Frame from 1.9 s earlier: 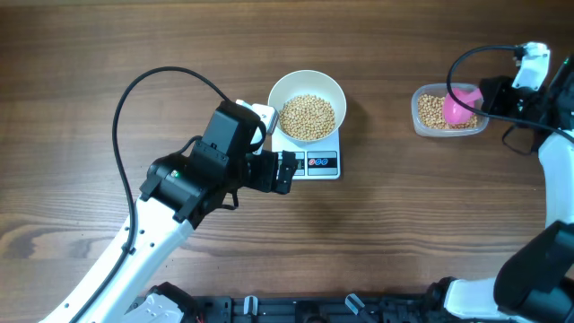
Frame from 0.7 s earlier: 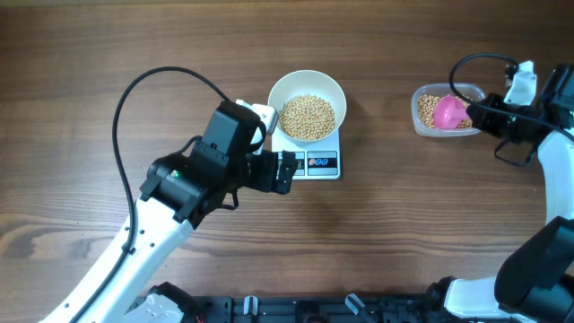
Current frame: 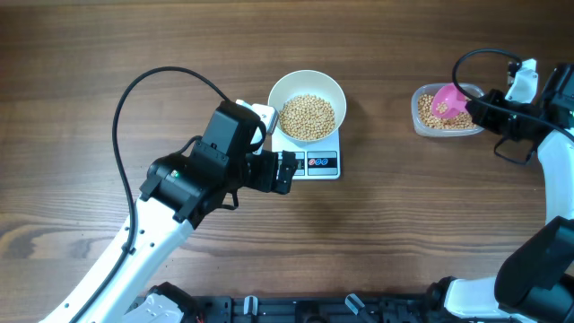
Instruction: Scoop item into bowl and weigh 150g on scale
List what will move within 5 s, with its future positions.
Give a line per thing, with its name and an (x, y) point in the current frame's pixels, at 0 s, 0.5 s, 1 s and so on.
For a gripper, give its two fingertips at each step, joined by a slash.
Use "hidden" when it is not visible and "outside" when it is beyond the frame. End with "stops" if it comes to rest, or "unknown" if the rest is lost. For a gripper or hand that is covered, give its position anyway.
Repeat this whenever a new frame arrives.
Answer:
pink plastic scoop: (453, 102) (463, 106) (453, 106) (447, 109) (448, 112) (449, 112) (464, 109) (470, 100) (442, 91) (387, 75) (334, 77)
robot's right gripper: (469, 105)/(469, 105) (483, 109)/(483, 109) (452, 112)/(453, 112) (444, 117)/(444, 117) (462, 116)/(462, 116) (457, 119)/(457, 119) (483, 117)/(483, 117) (499, 112)/(499, 112) (489, 104)/(489, 105) (410, 80)/(410, 80) (361, 71)/(361, 71)

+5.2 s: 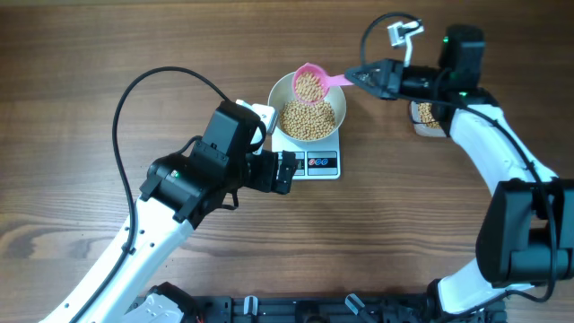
pink plastic scoop: (318, 83) (313, 102) (309, 109) (307, 109) (307, 110) (308, 111) (310, 112) stops
robot's right gripper: (345, 75)/(345, 75) (325, 83)/(325, 83) (313, 84)/(313, 84) (322, 105)/(322, 104) (323, 110)/(323, 110) (326, 121)/(326, 120) (328, 118)/(329, 117) (330, 130)/(332, 129) (329, 131)/(333, 128) (331, 136)/(334, 135) (332, 135)/(332, 135)

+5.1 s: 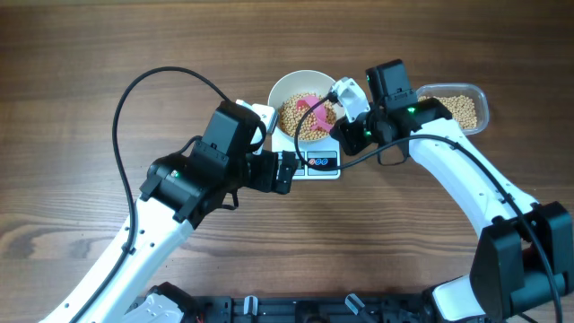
pink plastic scoop: (313, 113) (320, 109) (326, 106) (319, 97) (315, 98) (311, 98) (354, 88) (409, 75) (464, 62) (475, 59) (480, 59)
robot's right gripper: (332, 132)/(332, 132) (338, 109)/(338, 109) (338, 103)/(338, 103) (325, 95)/(325, 95) (320, 96)/(320, 96) (314, 98)/(314, 97) (349, 70)/(349, 70) (430, 54)/(430, 54) (515, 61)/(515, 62) (516, 62)/(516, 62) (521, 61)/(521, 62)

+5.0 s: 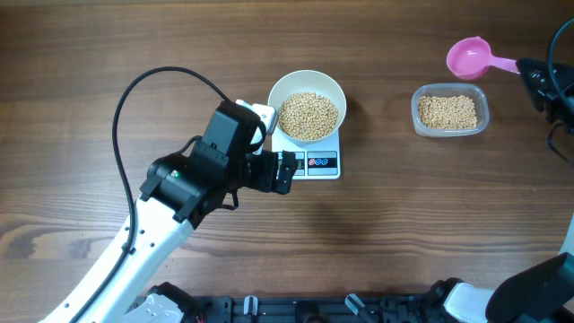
pink plastic scoop: (479, 59) (491, 66) (473, 87) (469, 105) (448, 108) (435, 108) (439, 110) (448, 110) (462, 108) (473, 100) (460, 80)
robot's right gripper: (520, 61)/(520, 62) (531, 67)/(531, 68) (486, 77)/(487, 77) (481, 93)/(481, 93) (447, 98)/(447, 98) (435, 101)/(435, 101) (449, 102)/(450, 102) (471, 103)/(471, 103) (492, 105)/(492, 105) (516, 104)/(516, 104) (501, 80)/(501, 81)

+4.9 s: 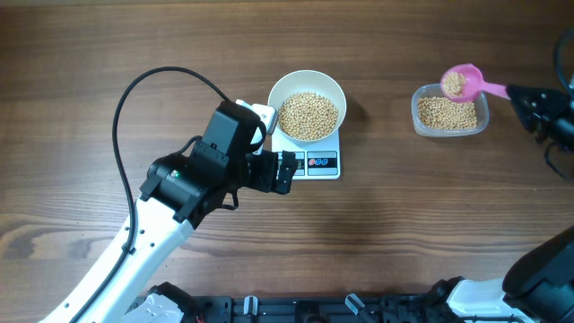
pink plastic scoop: (470, 84) (395, 55) (335, 67) (326, 97) (323, 107) (323, 99) (323, 91) (320, 89) (316, 88) hidden hidden
robot's right gripper: (507, 87)/(507, 87) (427, 51)/(427, 51) (365, 58)/(365, 58) (338, 72)/(338, 72) (321, 81)/(321, 81) (321, 80)/(321, 80) (319, 75)/(320, 74) (311, 78)/(312, 78) (312, 73)/(312, 72) (314, 70)/(314, 69) (315, 67)/(315, 67)

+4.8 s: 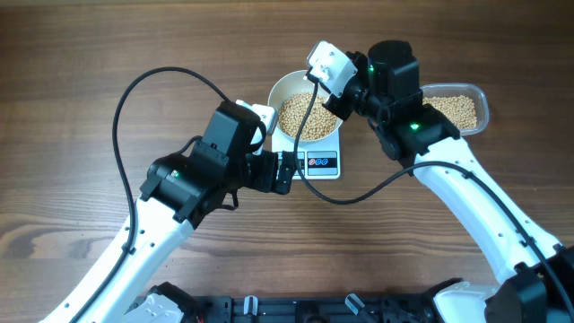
pink plastic scoop: hidden (319, 87) (396, 65) (435, 58) (415, 39) (370, 47) (333, 74) (322, 82) (325, 80) (316, 86) (310, 91)
robot's right gripper: (315, 68)/(315, 68) (322, 63)/(322, 62) (429, 30)/(429, 30) (475, 33)/(476, 33) (462, 6)/(462, 6) (388, 11)/(388, 11) (334, 34)/(335, 34) (321, 35)/(322, 34) (321, 44)/(321, 44) (309, 57)/(309, 57) (306, 55)/(307, 55)

